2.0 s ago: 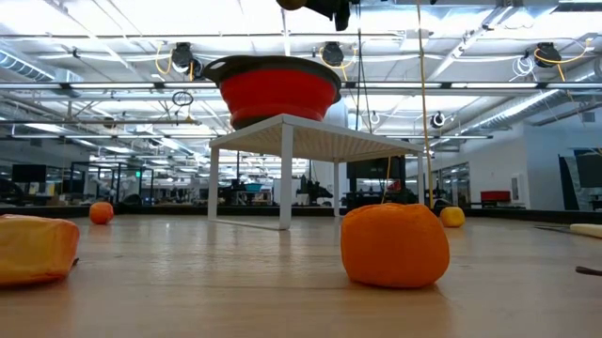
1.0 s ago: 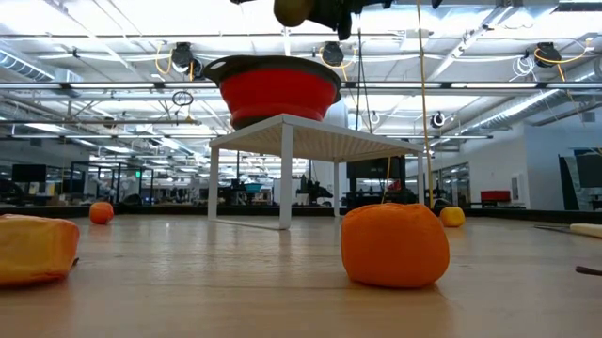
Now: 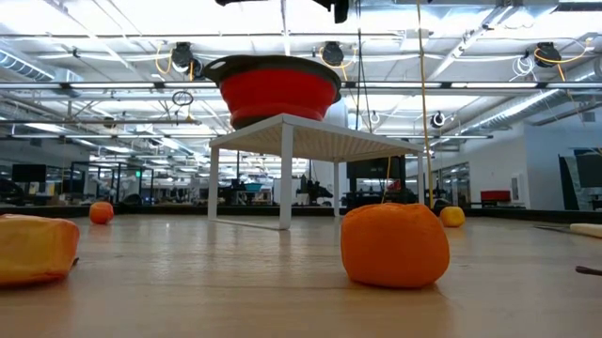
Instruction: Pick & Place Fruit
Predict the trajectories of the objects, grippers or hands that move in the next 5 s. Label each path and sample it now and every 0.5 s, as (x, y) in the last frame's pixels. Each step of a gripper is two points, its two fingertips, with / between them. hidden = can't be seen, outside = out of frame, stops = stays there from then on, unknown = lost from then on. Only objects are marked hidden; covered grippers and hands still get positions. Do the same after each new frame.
brown kiwi: hidden hidden hidden hidden (281, 5) (277, 25) (274, 42) (273, 46) hidden hidden hidden
robot's left gripper: outside outside outside outside (288, 8)/outside (276, 44)/(281, 35) (271, 58)/(277, 49) (269, 63)/(275, 53) (269, 92)/(277, 85) (276, 96)/(284, 90) (265, 102)/(275, 95)

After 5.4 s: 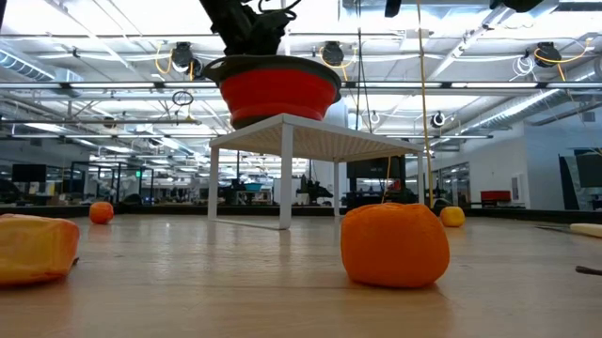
robot's left gripper: (270, 100)/(280, 92) (267, 100)/(282, 89) (244, 54)/(256, 33) (169, 50)/(177, 32) (110, 94)/(103, 93) (91, 146)/(79, 151) (101, 146)/(87, 147) (127, 140)/(132, 134) (110, 144)/(134, 137) (79, 169)/(116, 164) (81, 193)/(120, 183)

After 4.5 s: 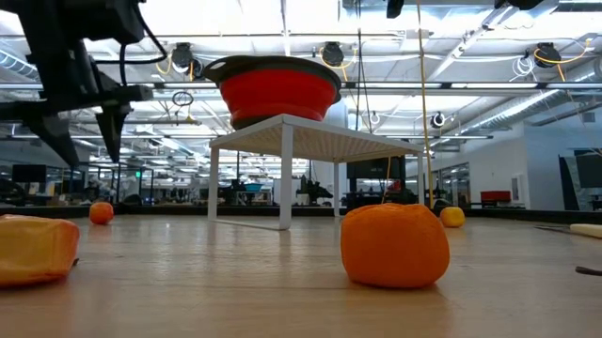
small red-orange fruit: (102, 213) (102, 213) (102, 213) (102, 213) (102, 213) (102, 213) (104, 210) (107, 207) (119, 188) (147, 139) (174, 86)
robot's left gripper: (79, 169)/(116, 164) (81, 193)/(120, 183) (82, 202)/(122, 191) (77, 219)/(118, 211) (75, 224)/(117, 217) (74, 224)/(116, 218) (82, 224)/(116, 219) (91, 222)/(112, 219) (110, 200)/(129, 194) (150, 149)/(164, 138) (180, 95)/(187, 81)

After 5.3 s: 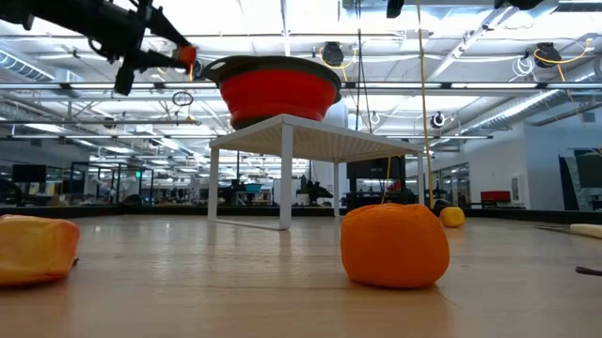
small red-orange fruit: (186, 55) (194, 10) (194, 1) (216, 18) hidden hidden hidden hidden hidden hidden hidden
robot's left gripper: (193, 65)/(196, 50) (202, 18)/(202, 1) (202, 2)/outside (216, 22)/(217, 6) (258, 32)/(261, 17) (267, 62)/(273, 52) (265, 76)/(271, 70) (264, 77)/(271, 70) (264, 77)/(272, 68) (261, 98)/(271, 91) (261, 99)/(270, 91)
robot's right gripper: outside outside outside outside outside outside outside (409, 17)/(409, 17) (437, 29)/(437, 29) (440, 25)/(440, 25) (440, 25)/(440, 25)

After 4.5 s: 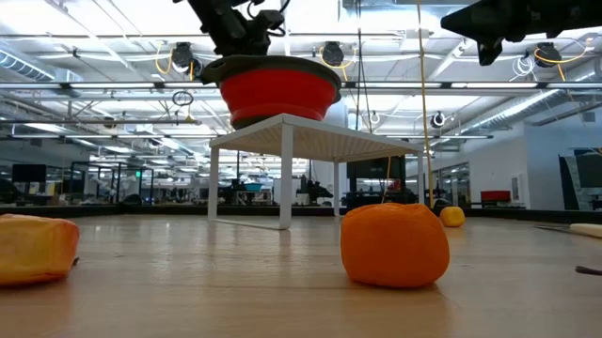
robot's left gripper: (261, 98)/(271, 91) (261, 99)/(270, 91) (258, 101)/(274, 88) (249, 64)/(267, 41) (249, 28)/(264, 1) (249, 27)/outside (263, 16)/outside (225, 20)/outside (184, 29)/(177, 1) (160, 41)/(148, 14) (144, 49)/(129, 22)
robot's right gripper: (440, 25)/(440, 25) (440, 25)/(440, 25) (440, 25)/(440, 25) (440, 25)/(440, 25) (440, 25)/(440, 25) (440, 24)/(440, 25) (440, 24)/(440, 24) (423, 43)/(423, 44) (404, 53)/(404, 54) (406, 75)/(406, 75) (429, 93)/(429, 93)

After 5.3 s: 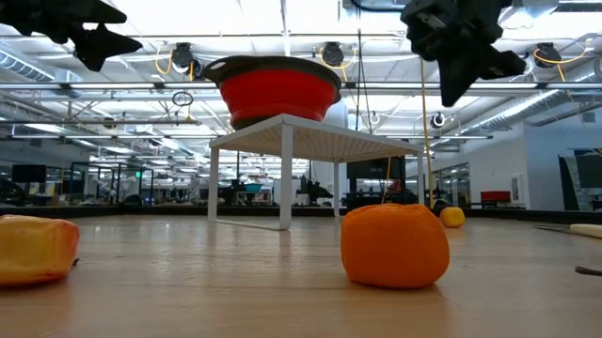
robot's right gripper: (448, 106)/(448, 106) (470, 137)/(470, 137) (467, 157)/(468, 158) (459, 159)/(463, 160) (457, 159)/(464, 160) (448, 157)/(470, 162) (433, 155)/(465, 162) (427, 154)/(463, 161) (424, 174)/(462, 185) (436, 197)/(474, 208) (433, 204)/(468, 216)

